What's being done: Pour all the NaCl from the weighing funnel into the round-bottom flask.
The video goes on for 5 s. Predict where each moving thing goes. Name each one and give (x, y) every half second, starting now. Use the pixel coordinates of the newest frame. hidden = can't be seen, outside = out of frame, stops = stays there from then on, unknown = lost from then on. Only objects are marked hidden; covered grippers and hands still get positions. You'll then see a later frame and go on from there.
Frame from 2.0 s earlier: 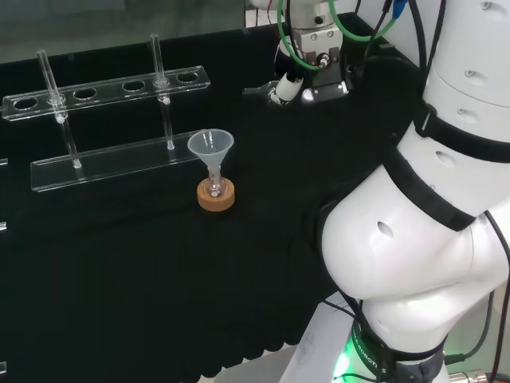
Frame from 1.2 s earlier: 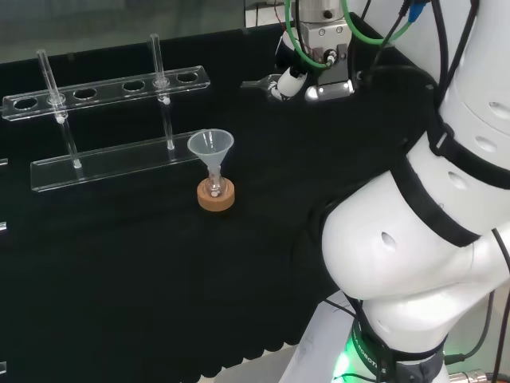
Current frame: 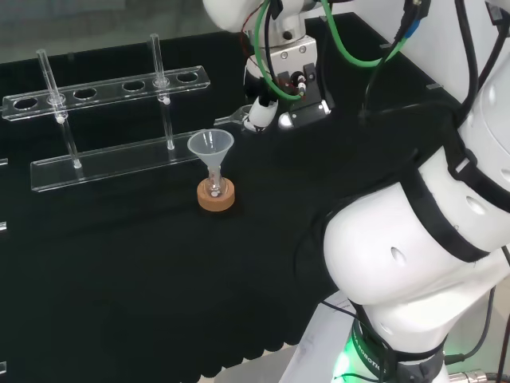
clear glass weighing funnel: (241, 116) (240, 121) (238, 125) (238, 125) (236, 125) (235, 125) stops
robot's hand: (258, 131) (257, 136) (258, 136) (258, 134) (257, 133) (255, 131) (256, 130) (256, 129) (254, 126) (253, 124) (247, 123)

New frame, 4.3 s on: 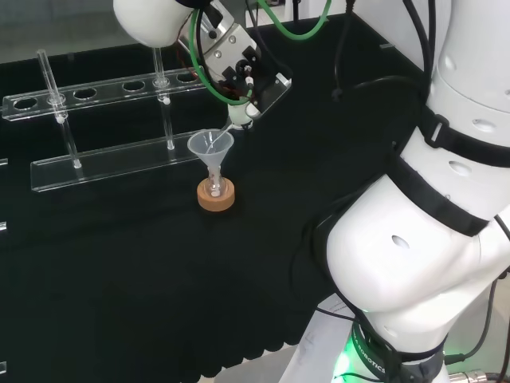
clear glass weighing funnel: (232, 123) (233, 122) (235, 120) (237, 119) (224, 122) (224, 123) (225, 123) (225, 122) (226, 117) stops
robot's hand: (253, 125) (251, 124) (251, 119) (259, 118) (243, 122) (242, 122) (242, 120) (242, 117) (243, 116) (254, 108) (251, 120)

